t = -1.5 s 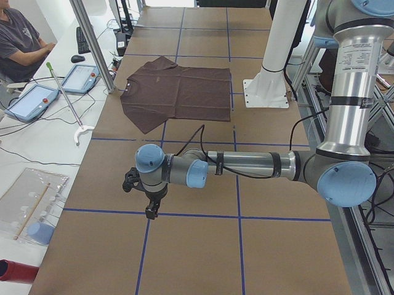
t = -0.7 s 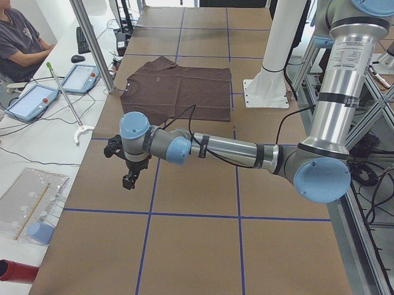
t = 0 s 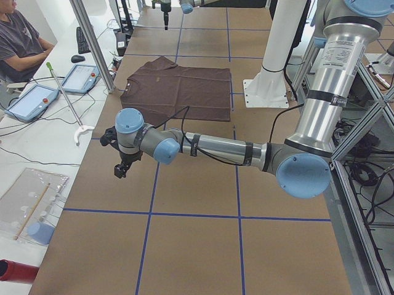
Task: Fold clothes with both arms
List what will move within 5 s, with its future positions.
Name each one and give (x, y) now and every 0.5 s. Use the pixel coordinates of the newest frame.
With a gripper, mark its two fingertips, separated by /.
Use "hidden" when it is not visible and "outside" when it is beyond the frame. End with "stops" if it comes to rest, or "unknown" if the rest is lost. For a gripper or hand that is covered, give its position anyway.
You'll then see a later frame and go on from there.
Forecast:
robot's right gripper: (167, 30)/(166, 25) (164, 49)/(164, 44) (162, 57)/(163, 51) (163, 58)/(163, 52) (163, 59)/(163, 53) (162, 58)/(162, 57) (162, 57)/(162, 57) (162, 59)/(163, 54) (163, 59)/(163, 53) (163, 59)/(163, 56) (163, 58)/(163, 58)

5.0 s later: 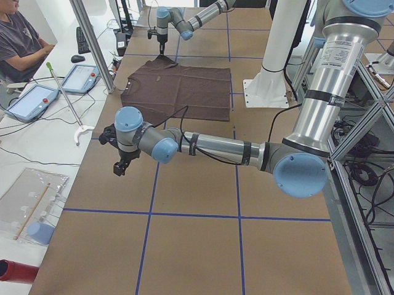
robot's left gripper: (123, 173)/(136, 158) (123, 173)/(136, 158) (122, 173)/(136, 158) (122, 173)/(135, 157) (125, 150)/(134, 135) (140, 131)/(144, 116) (146, 130)/(146, 117) (145, 134)/(145, 121) (143, 135)/(144, 123) (144, 135)/(144, 124) (144, 134)/(144, 126)
robot's right gripper: (162, 58)/(162, 58) (158, 59)/(158, 59) (156, 70)/(156, 69) (156, 74)/(156, 72) (159, 69)/(160, 63) (164, 55)/(167, 49) (169, 53)/(171, 47) stops

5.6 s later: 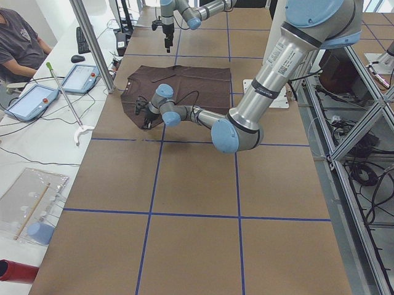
robot's left gripper: (144, 129)/(144, 128) (143, 115)/(143, 115) (146, 97)/(146, 97) (154, 93)/(154, 92) (155, 94)/(155, 92) (162, 90)/(161, 80) (174, 92)/(175, 80) (177, 91)/(178, 78) stops
robot's right gripper: (169, 53)/(171, 47) (169, 53)/(171, 47) (169, 52)/(171, 46) (169, 52)/(171, 46) (169, 52)/(172, 46) (175, 52)/(177, 46) (198, 55)/(200, 50) (216, 63)/(218, 58) (225, 69)/(227, 63) (228, 72)/(230, 66) (228, 73)/(230, 67)

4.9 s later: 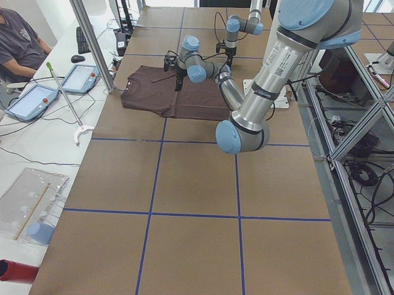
robot's left gripper: (176, 91)/(177, 78) (176, 91)/(177, 79) (175, 91)/(177, 79) (178, 95)/(179, 83) (209, 107)/(205, 95) (227, 117)/(221, 106) (229, 121)/(222, 112) (230, 123)/(223, 113) (231, 122)/(225, 114) (230, 121)/(227, 117) (229, 115)/(229, 114)
robot's right gripper: (229, 73)/(230, 66) (228, 72)/(229, 68) (227, 70)/(227, 70) (225, 68)/(225, 68) (222, 64)/(222, 64) (221, 63)/(221, 63) stops

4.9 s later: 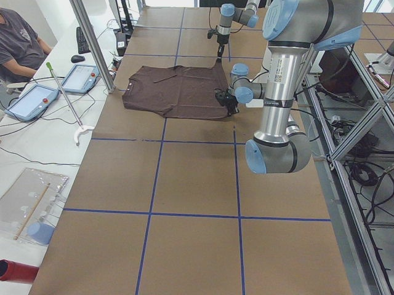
dark brown T-shirt: (178, 91) (181, 91) (184, 91) (187, 91) (189, 92) (184, 92) (180, 92) (177, 93) stops
robot's left gripper: (229, 116)/(229, 116) (232, 107)/(232, 107) (245, 98)/(245, 98) (247, 94)/(246, 93) (219, 94)/(219, 94) (191, 95)/(191, 95) (168, 105)/(168, 104) (159, 112)/(159, 111) (157, 115)/(157, 114) (156, 111)/(156, 110) (156, 110)/(155, 104)
robot's right gripper: (219, 62)/(219, 62) (223, 60)/(223, 59) (239, 53)/(239, 53) (238, 51)/(238, 51) (211, 50)/(211, 50) (189, 51)/(190, 51) (174, 54)/(175, 54) (164, 58)/(164, 58) (162, 60)/(162, 60) stops

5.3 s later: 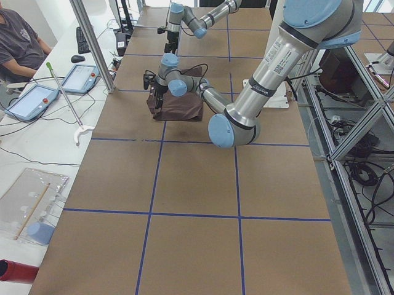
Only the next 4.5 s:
dark brown T-shirt: (176, 94) (176, 94) (176, 94) (177, 93) (184, 90) (204, 82) (211, 79) stops
robot's left gripper: (156, 109)/(156, 98) (158, 102)/(158, 90) (159, 101)/(158, 90) (159, 101)/(158, 90) (159, 101)/(158, 90) (160, 99)/(159, 88) (163, 98)/(162, 86) (197, 101)/(193, 89) (225, 102)/(217, 93) (229, 103)/(222, 95)
robot's right gripper: (167, 60)/(172, 57) (190, 66)/(193, 62) (197, 70)/(200, 65) (199, 70)/(200, 69) (208, 66)/(208, 66) (232, 60)/(232, 60) (244, 55)/(244, 54) (229, 50)/(229, 46) (217, 44)/(218, 41) (215, 44)/(217, 42)

